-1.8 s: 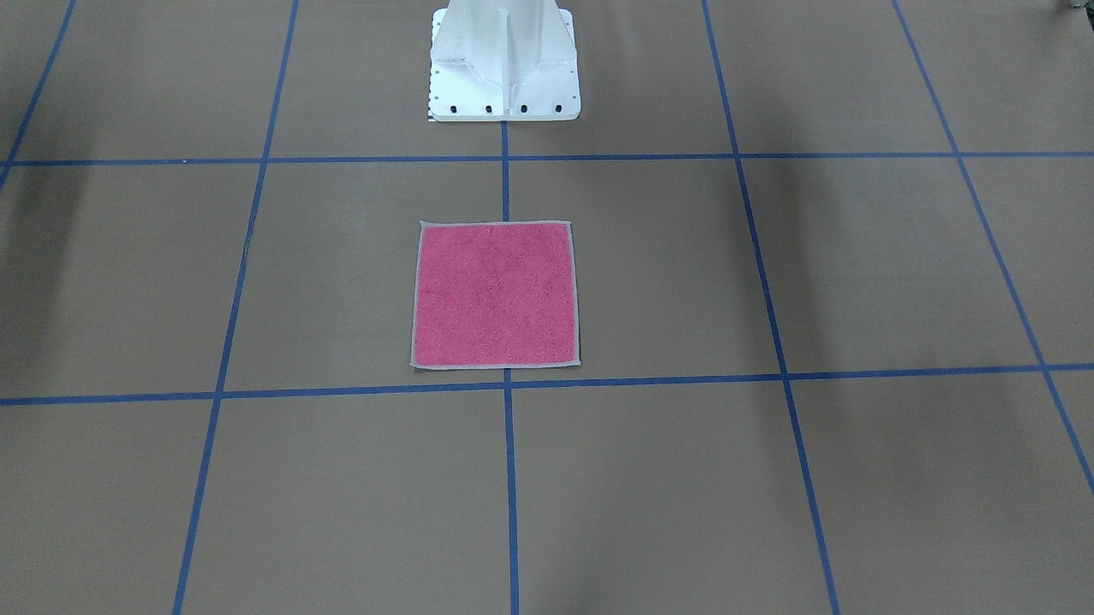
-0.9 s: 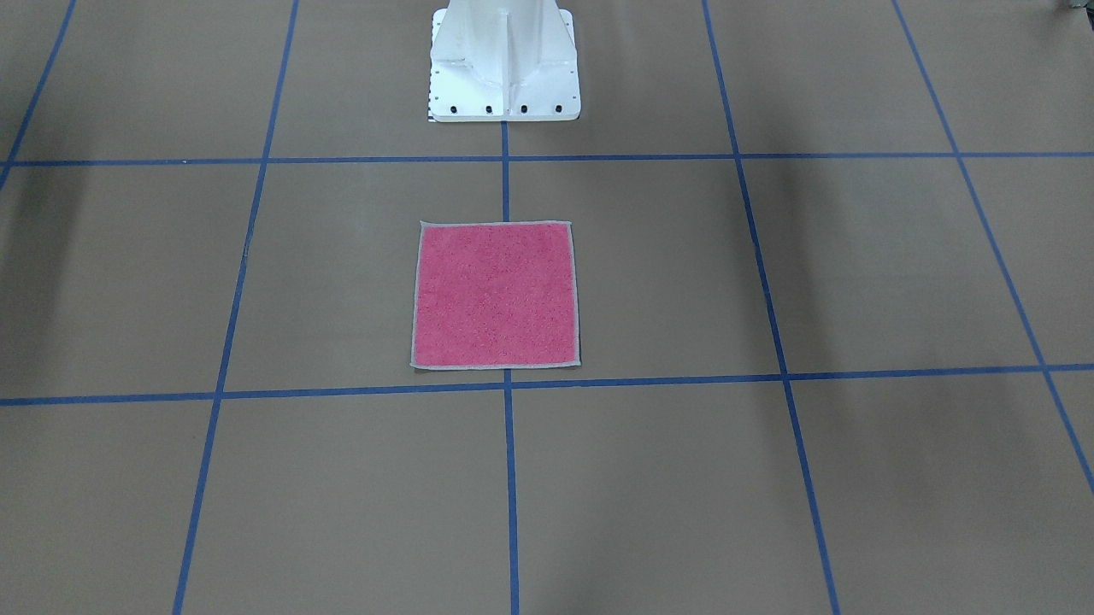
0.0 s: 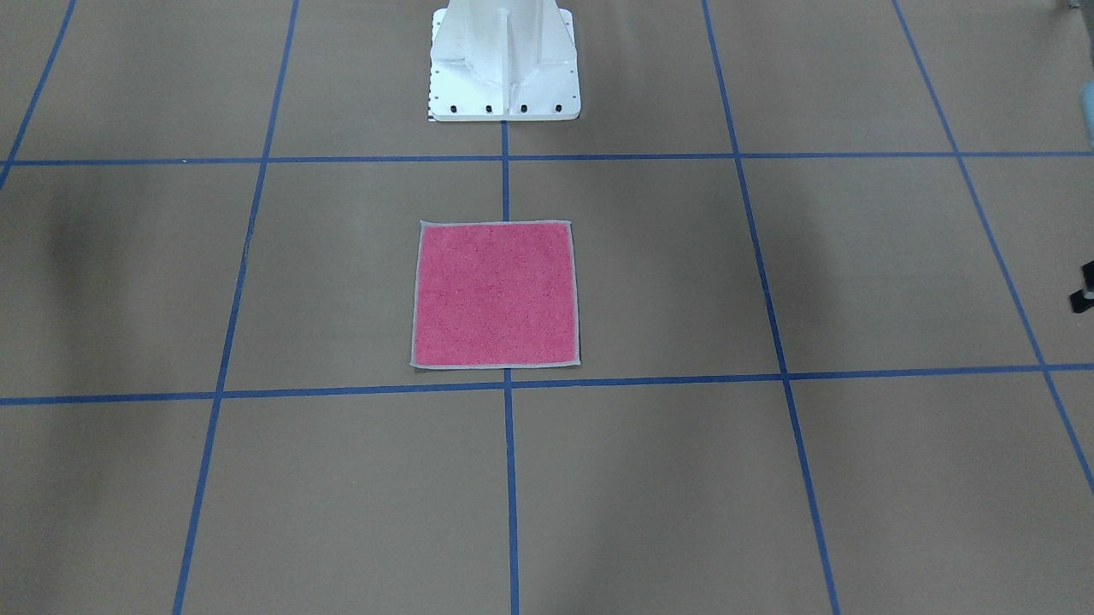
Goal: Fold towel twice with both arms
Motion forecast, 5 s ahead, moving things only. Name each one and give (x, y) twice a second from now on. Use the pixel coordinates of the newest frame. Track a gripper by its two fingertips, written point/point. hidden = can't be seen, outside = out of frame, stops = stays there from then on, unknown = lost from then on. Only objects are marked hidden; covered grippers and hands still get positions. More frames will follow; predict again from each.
robot's left gripper: outside/(1045, 306) (874, 313)/(814, 294) (703, 285)/(646, 279) (594, 243)/(540, 242) (578, 232)/(526, 231) (575, 234)/(528, 234) stops
robot's right gripper: outside (23, 305)/outside (131, 299)/(66, 304) (230, 290)/(173, 290) (293, 274)/(240, 275) stops

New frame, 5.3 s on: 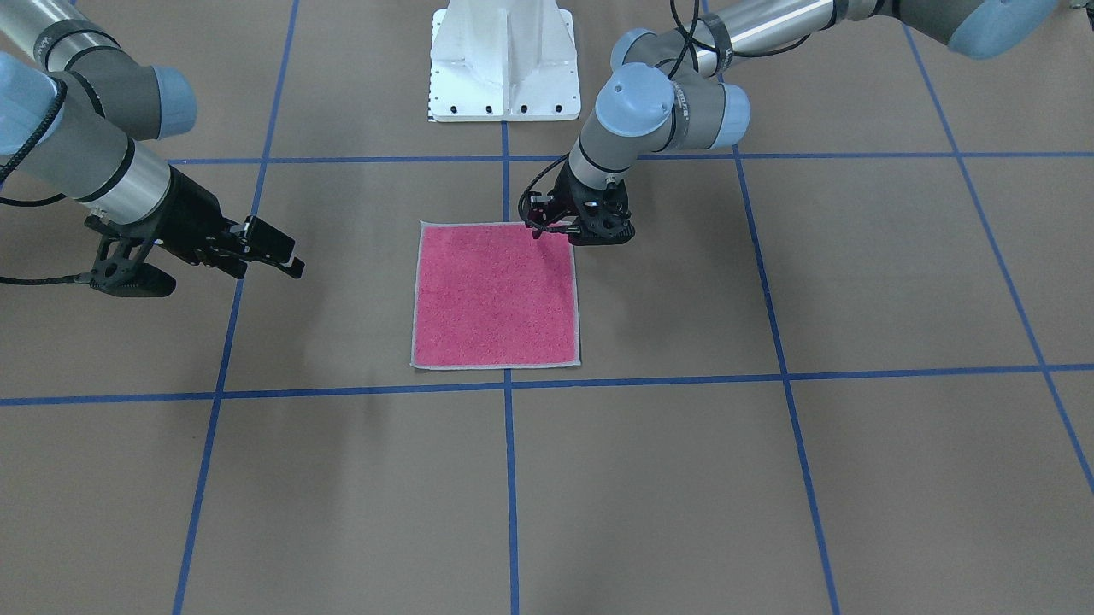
robot's left gripper: (567, 235)/(530, 236) (564, 236)/(533, 236) (551, 236)/(539, 236) (540, 233)/(539, 233) stops
robot's right gripper: (301, 274)/(248, 275) (301, 274)/(248, 276) (301, 274)/(248, 275) (321, 266)/(268, 267) (396, 250)/(345, 247) (438, 242)/(388, 237) (448, 236)/(401, 232) (449, 228)/(402, 224) (447, 226)/(405, 222) (442, 229)/(408, 225) (440, 230)/(414, 226)

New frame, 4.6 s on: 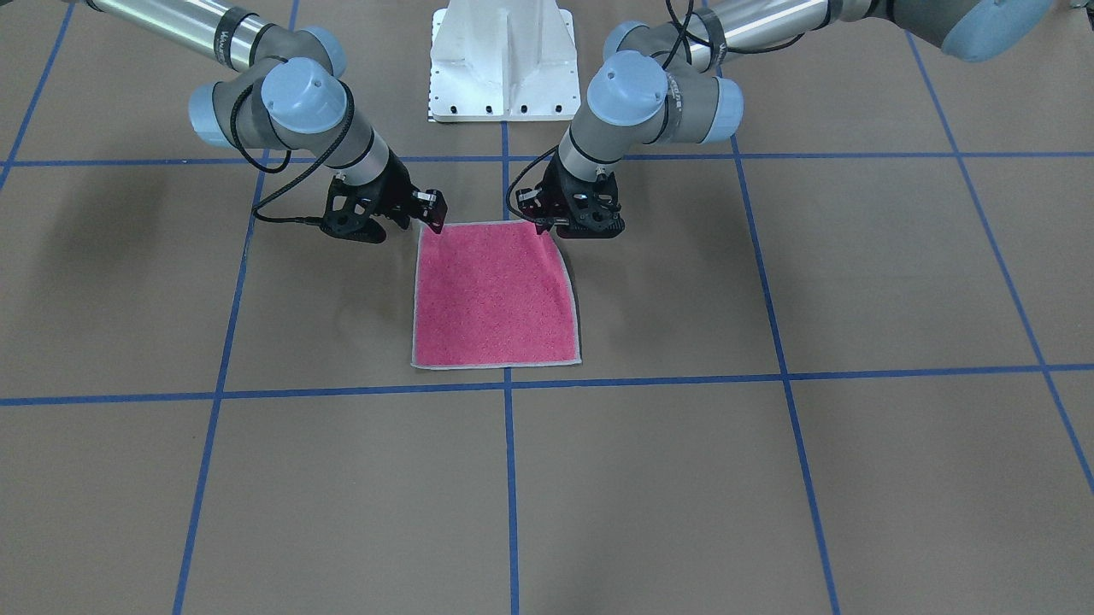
pink and grey towel: (496, 296) (496, 296) (495, 295) (493, 291) (494, 293) (498, 302) (502, 311) (503, 319) (503, 325) stops
robot's left gripper: (536, 232)/(535, 232) (536, 232)/(535, 232) (536, 232)/(535, 232) (531, 224)/(530, 224) (528, 216)/(527, 216) (542, 236)/(541, 236) (552, 261)/(551, 261) (555, 281)/(555, 281) (564, 297)/(564, 297) (551, 310)/(551, 310) (553, 314)/(551, 314)
robot's right gripper: (442, 230)/(409, 225) (438, 230)/(417, 227) (428, 229)/(428, 229) (431, 225)/(430, 225) (427, 220)/(426, 220) (414, 251)/(414, 251) (440, 281)/(439, 281) (433, 296)/(432, 296) (428, 316)/(428, 316) stops

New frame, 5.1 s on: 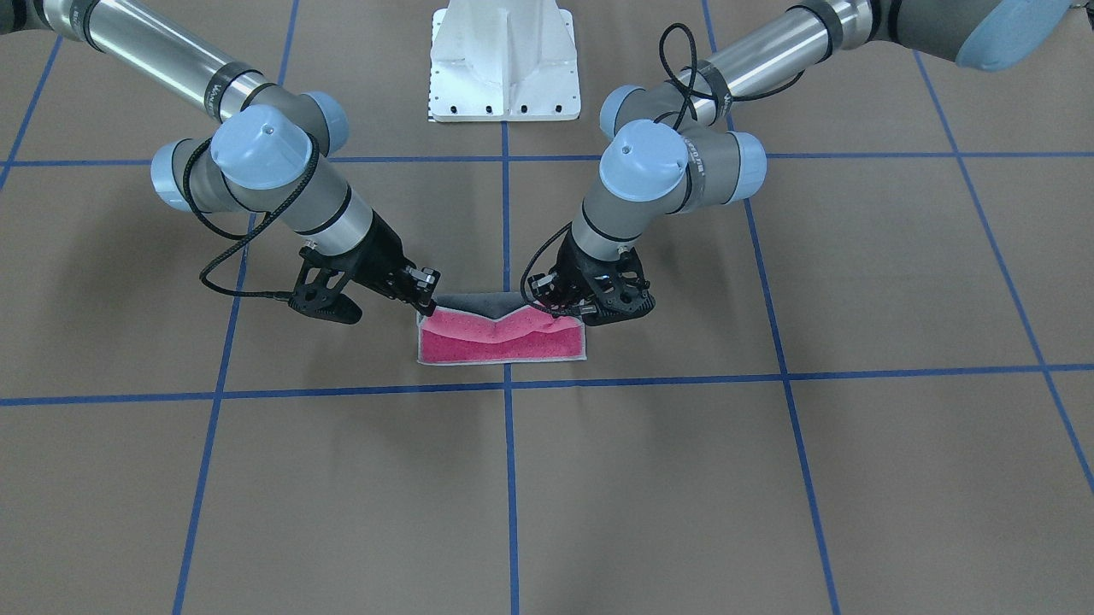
pink and grey towel: (503, 330) (502, 331) (501, 333) (501, 335) (501, 335) (501, 335) (501, 335) (501, 335) (501, 335) (499, 335) (466, 345)
robot's left gripper: (554, 314)/(551, 315) (571, 310)/(530, 316) (586, 313)/(530, 321) (598, 324)/(542, 335) (606, 329)/(550, 341) (609, 330)/(554, 343) (610, 330)/(555, 343) (612, 330)/(557, 342) (618, 332)/(565, 343) stops
robot's right gripper: (433, 312)/(432, 312) (445, 315)/(412, 310) (448, 316)/(398, 307) (447, 312)/(399, 301) (449, 309)/(407, 290) (448, 304)/(407, 286) (442, 310)/(405, 292) (442, 314)/(406, 296) (440, 312)/(416, 300) (428, 309)/(427, 308) (387, 331)/(386, 331)

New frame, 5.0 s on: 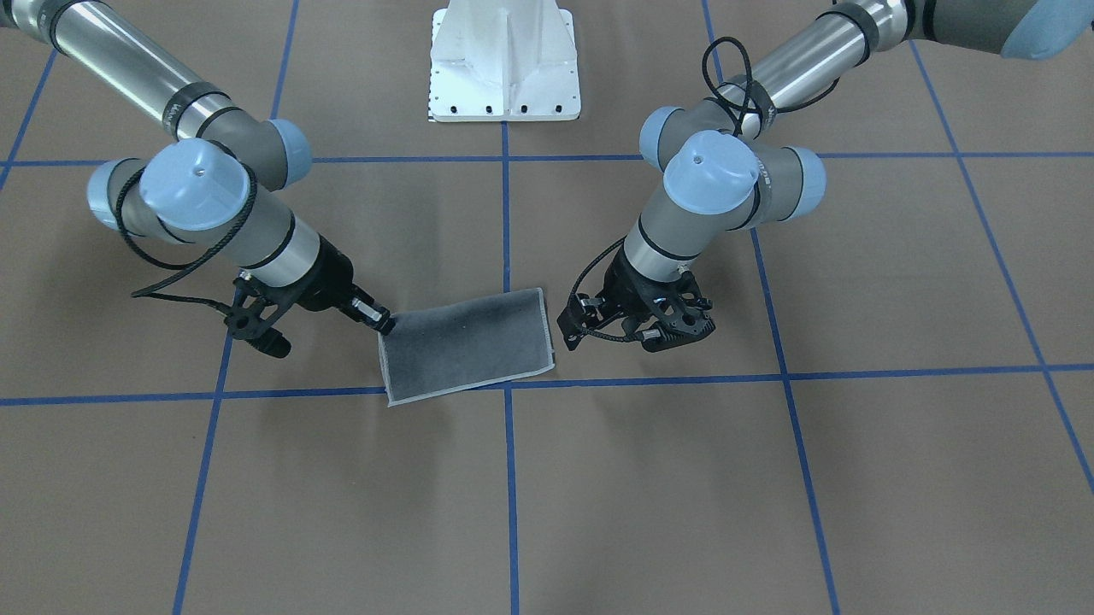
pink and grey towel: (465, 345) (481, 312) (497, 279) (507, 264) (513, 264) stops
robot's left gripper: (621, 334)/(567, 346) (622, 335)/(568, 347) (626, 338)/(572, 350) (632, 343)/(578, 355) (631, 340)/(577, 353) (627, 334)/(572, 346) (617, 286)/(564, 292) (571, 233)/(522, 240) (565, 219)/(517, 227) (575, 210)/(528, 218) (567, 206)/(527, 212)
robot's right gripper: (386, 332)/(385, 331) (401, 287)/(400, 287) (477, 207)/(477, 206) (519, 199)/(518, 198) (540, 212)/(518, 205) (550, 225)/(502, 210) (511, 271)/(464, 252) (464, 310)/(418, 289) (454, 321)/(409, 299) stops

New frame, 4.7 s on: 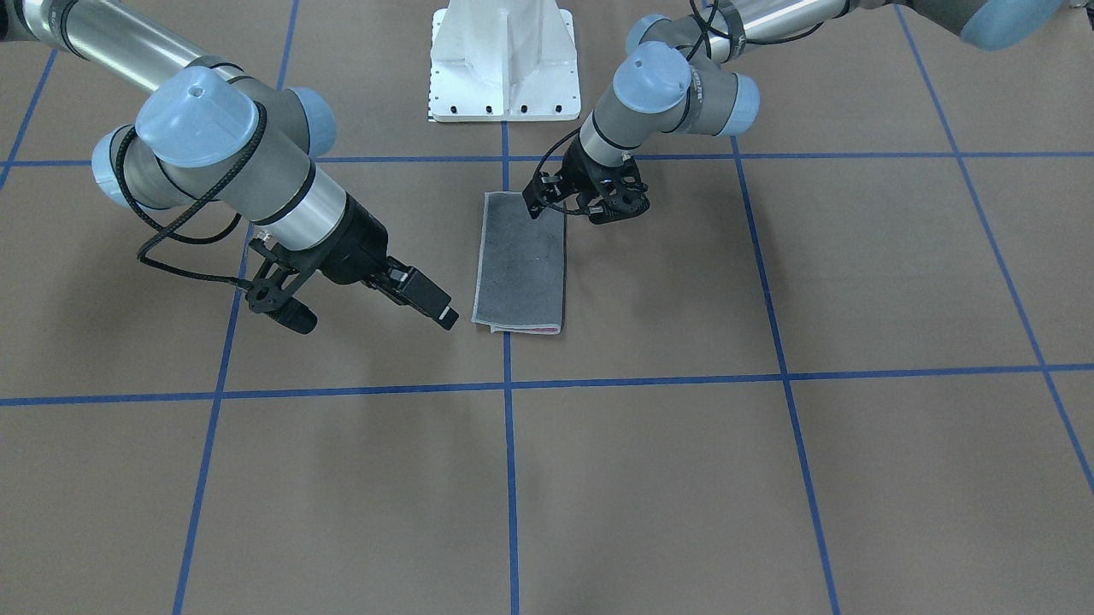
pink and grey towel: (520, 263) (520, 262) (520, 262) (526, 261) (533, 260) (538, 282) (541, 293) (548, 299) (556, 303) (564, 307) (564, 307)
robot's left gripper: (572, 208)/(528, 215) (561, 204)/(527, 210) (545, 203)/(534, 204) (525, 171)/(524, 171) (522, 198)/(521, 198) (536, 270)/(535, 271) (556, 315)/(555, 315) (562, 326)/(562, 327) (580, 324)/(550, 337) (593, 328)/(547, 349) (605, 342)/(559, 365)

